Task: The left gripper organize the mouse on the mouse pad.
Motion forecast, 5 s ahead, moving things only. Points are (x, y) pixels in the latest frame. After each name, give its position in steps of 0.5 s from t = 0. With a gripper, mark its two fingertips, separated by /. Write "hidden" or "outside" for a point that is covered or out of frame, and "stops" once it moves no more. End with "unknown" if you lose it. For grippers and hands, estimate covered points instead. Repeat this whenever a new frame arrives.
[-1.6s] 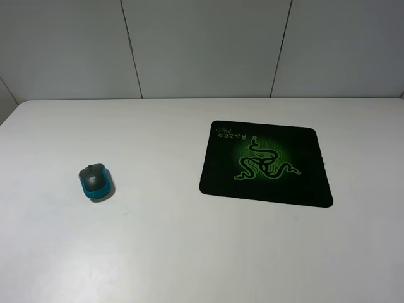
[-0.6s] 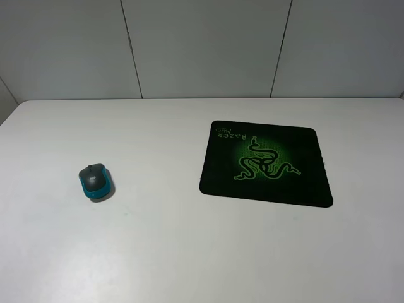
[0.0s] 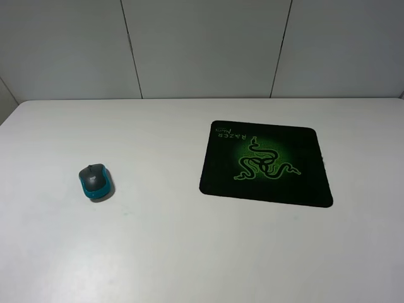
grey and teal computer mouse: (95, 181) (95, 181) (95, 181) (95, 181) (95, 181) (95, 181) (95, 181) (95, 181) (98, 181) (97, 181) (81, 172)
left gripper: outside outside (0, 186)/(24, 163) (14, 188)/(49, 168) (35, 191)/(81, 175) (54, 192)/(106, 180) (72, 191)/(121, 180) (78, 190)/(122, 181) (85, 186)/(116, 182) (84, 187)/(114, 183) (66, 179)/(101, 174)

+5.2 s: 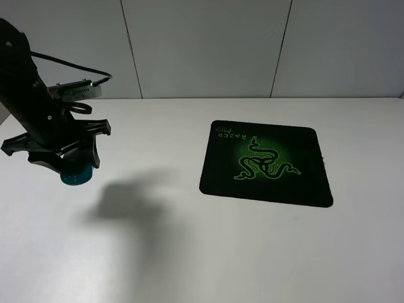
grey and teal computer mouse: (76, 166) (83, 139) (113, 125) (167, 125) (215, 139) (236, 155) (239, 159) (242, 163) stops
left gripper: (61, 172)/(97, 167) (68, 145)/(105, 140) (98, 129)/(133, 126) (154, 126)/(186, 130) (202, 136)/(230, 143) (224, 152)/(248, 164) (227, 154)/(250, 168) (230, 157)/(253, 172) (228, 146)/(260, 166) (224, 126)/(265, 149) (207, 102)/(252, 126)

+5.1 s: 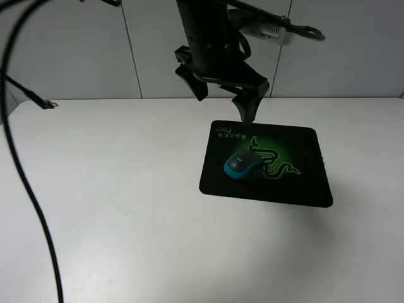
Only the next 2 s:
left gripper: (201, 100)/(247, 125) (110, 112)/(156, 141) (0, 180)/(5, 193) outside outside

